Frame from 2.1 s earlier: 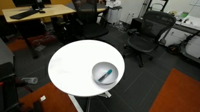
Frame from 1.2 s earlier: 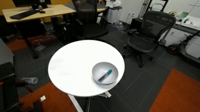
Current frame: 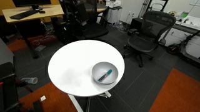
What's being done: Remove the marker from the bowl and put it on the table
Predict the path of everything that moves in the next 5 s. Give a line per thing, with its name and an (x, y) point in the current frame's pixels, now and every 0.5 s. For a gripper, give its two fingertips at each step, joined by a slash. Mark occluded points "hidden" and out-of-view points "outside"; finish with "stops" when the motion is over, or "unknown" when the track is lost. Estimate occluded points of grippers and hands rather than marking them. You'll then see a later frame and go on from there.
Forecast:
gripper: (85, 29)/(74, 23) (91, 50)/(82, 42) (94, 56)/(85, 47) (93, 58)/(84, 49) (97, 61)/(87, 53) (106, 64)/(96, 56) (109, 68)/(99, 60) (111, 73)/(101, 64) (110, 75)/(101, 66) (110, 77)/(101, 69) (111, 79)/(102, 71)

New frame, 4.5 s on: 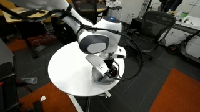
teal-capped marker: (105, 76) (105, 76) (105, 76) (106, 75) (107, 71) (102, 64) (90, 58) (80, 53) (78, 55) (76, 58) (75, 60)
gripper: (110, 77)/(101, 69) (111, 79)/(103, 72) (108, 77)/(105, 75) (108, 76)/(106, 75) (110, 71)/(108, 70) (106, 64)/(104, 63) (92, 57)/(90, 56) (82, 53)/(80, 52) (80, 54)/(78, 54) (79, 57)/(77, 57) (81, 56)/(74, 55)

